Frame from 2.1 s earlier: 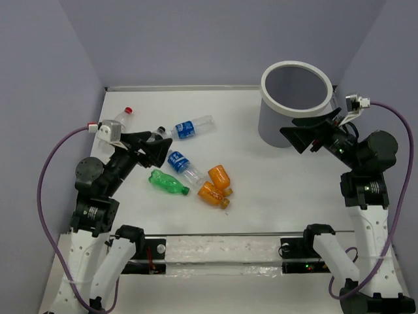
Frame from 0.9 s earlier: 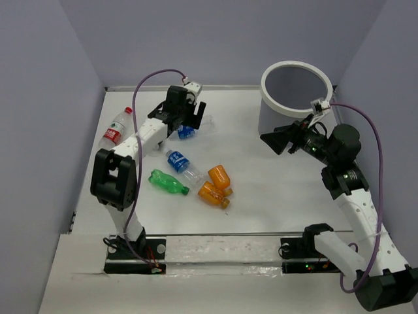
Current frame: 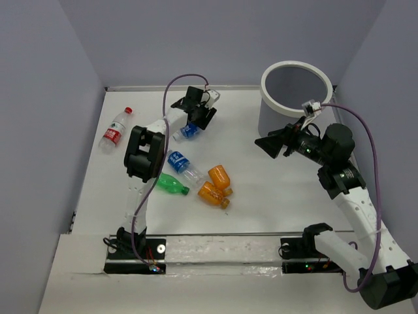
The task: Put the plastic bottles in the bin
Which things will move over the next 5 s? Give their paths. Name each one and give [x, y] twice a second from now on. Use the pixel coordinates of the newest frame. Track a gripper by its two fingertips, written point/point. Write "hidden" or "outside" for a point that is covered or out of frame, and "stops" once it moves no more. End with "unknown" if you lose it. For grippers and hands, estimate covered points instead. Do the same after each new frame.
clear bottle with blue label: [194, 128] [201, 95] [253, 35] [283, 58] [282, 90] hidden hidden hidden hidden hidden hidden
small orange bottle: [221, 179] [221, 179] [221, 179] [221, 179] [221, 179] [221, 179] [221, 179] [221, 179] [231, 149] [254, 108] [281, 100]
robot's left gripper: [195, 118]/[206, 126] [202, 80]/[216, 85] [245, 19]/[257, 27] [278, 47]/[288, 52] [279, 51]/[293, 58] [260, 29]/[281, 38] [174, 91]/[199, 90] [154, 153]/[177, 148] [158, 160]/[180, 154] [174, 161]/[192, 160] [162, 147]/[181, 151]
robot's right gripper: [255, 140]/[267, 133] [258, 146]/[272, 143] [259, 161]/[272, 160] [258, 165]/[270, 162] [256, 166]/[269, 163] [247, 164]/[262, 162] [216, 166]/[233, 160] [211, 174]/[227, 167] [217, 161]/[231, 155] [283, 42]/[304, 44] [275, 63]/[302, 62]

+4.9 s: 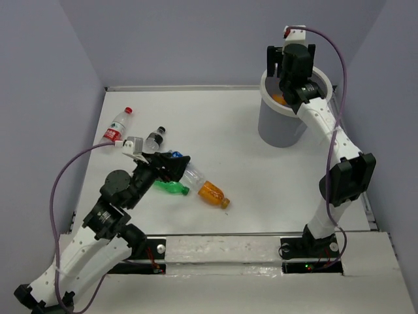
small orange bottle: [213, 195] [213, 195] [214, 196] [222, 163] [235, 113] hidden hidden hidden hidden hidden hidden
clear bottle with blue label: [185, 168] [185, 168] [185, 168] [185, 168] [185, 168] [185, 168] [185, 168] [185, 168] [186, 165] [211, 117] [251, 82]
robot's left gripper: [170, 152]/[188, 156] [143, 146]/[166, 148] [143, 145]/[166, 145] [145, 143]/[168, 144] [145, 143]/[168, 144] [144, 143]/[167, 145] [138, 144]/[162, 143] [111, 150]/[135, 142] [115, 149]/[139, 142] [118, 148]/[142, 142] [121, 147]/[145, 142]
robot's right gripper: [279, 61]/[305, 61] [201, 159]/[219, 144] [208, 206]/[222, 191] [214, 201]/[225, 191] [240, 111]/[259, 105] [290, 76]/[316, 76] [210, 116]/[233, 105] [179, 170]/[194, 156] [177, 167]/[191, 156] [189, 143]/[198, 136] [288, 47]/[304, 49]

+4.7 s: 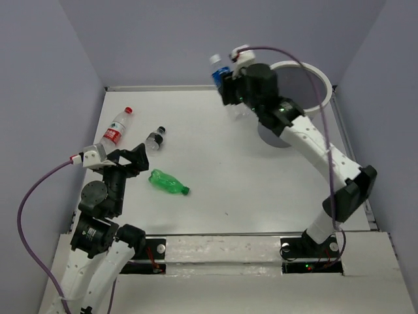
clear bottle with blue label: [228, 86] [267, 79] [296, 79] [289, 105] stops
green bottle: [168, 183] [168, 183] [168, 183] [168, 183] [168, 183] [172, 175] [218, 121] [289, 83] [306, 101] [309, 103] hidden
small clear bottle with black cap: [155, 139] [155, 139] [155, 139] [155, 139] [155, 139] [155, 139] [155, 139] [155, 139] [155, 139] [155, 139] [160, 132]
robot's left gripper: [119, 148]/[143, 142] [121, 147]/[145, 142] [121, 147]/[145, 142] [121, 147]/[145, 142] [108, 150]/[132, 141] [110, 150]/[134, 140] [129, 142]/[153, 136] [141, 141]/[165, 137] [144, 138]/[166, 137] [145, 142]/[165, 142] [151, 144]/[165, 143]
robot's right gripper: [220, 88]/[234, 83] [294, 62]/[309, 63] [291, 69]/[306, 71] [276, 61]/[300, 61] [176, 164]/[189, 149] [165, 188]/[170, 180] [209, 119]/[219, 113] [294, 66]/[308, 66] [293, 70]/[319, 73] [265, 93]/[286, 89] [246, 107]/[266, 100]

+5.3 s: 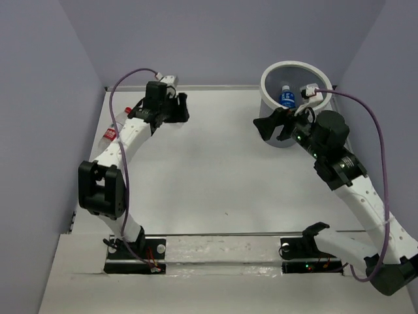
small clear bottle with black cap: [176, 113] [266, 63] [288, 88] [293, 97] [297, 90] stops
clear bottle with red label and cap: [115, 131] [115, 131] [115, 131] hidden hidden [115, 131] [117, 130] [125, 125] [166, 106] [226, 114] [243, 124]
robot's left gripper: [174, 116]/[189, 116] [263, 61]/[278, 66] [288, 85]/[307, 88] [273, 58]/[295, 63] [124, 77]/[149, 71] [103, 121]/[125, 118] [105, 129]/[126, 127] [118, 131]/[131, 129] [158, 91]/[170, 91] [228, 119]/[237, 126] [244, 128]/[252, 138]
robot's right gripper: [254, 119]/[274, 113] [296, 116]/[318, 111] [293, 129]/[312, 119] [288, 131]/[306, 120] [266, 138]/[283, 129] [264, 146]/[280, 134] [260, 146]/[275, 135] [254, 141]/[268, 131] [238, 129]/[252, 122] [234, 115]/[249, 109] [238, 110]/[251, 108]

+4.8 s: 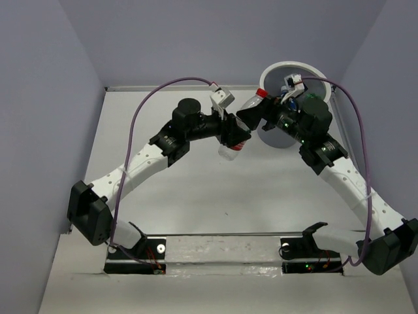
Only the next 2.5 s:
clear bottle with red label and cap: [242, 126] [247, 122] [283, 63] [294, 69] [278, 87] [276, 94]
robot's left gripper: [242, 127]/[250, 136] [240, 122]/[253, 137] [207, 123]/[225, 140] [174, 132]/[198, 142] [171, 133]/[195, 143] [163, 130]/[188, 139]
robot's right gripper: [237, 111]/[252, 108] [245, 102]/[253, 101] [288, 40]/[302, 42] [303, 47]/[317, 50] [298, 48]/[325, 56] [300, 85]/[322, 85]

